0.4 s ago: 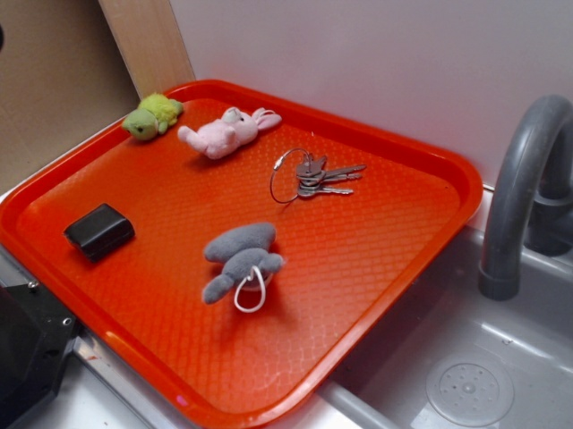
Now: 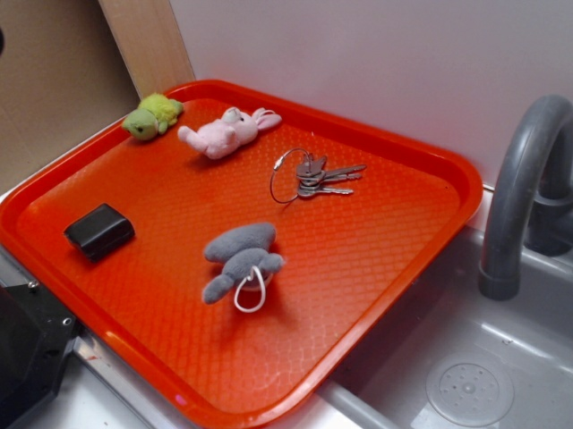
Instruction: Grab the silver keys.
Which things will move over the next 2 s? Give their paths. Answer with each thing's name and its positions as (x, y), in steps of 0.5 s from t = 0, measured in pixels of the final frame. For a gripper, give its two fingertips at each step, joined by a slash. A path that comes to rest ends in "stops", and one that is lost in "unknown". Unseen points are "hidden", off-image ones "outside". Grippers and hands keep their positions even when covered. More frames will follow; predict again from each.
robot's right gripper: outside (165, 84)/(213, 96) (262, 115)/(314, 125) (291, 159)/(340, 174) (317, 181)/(340, 188)

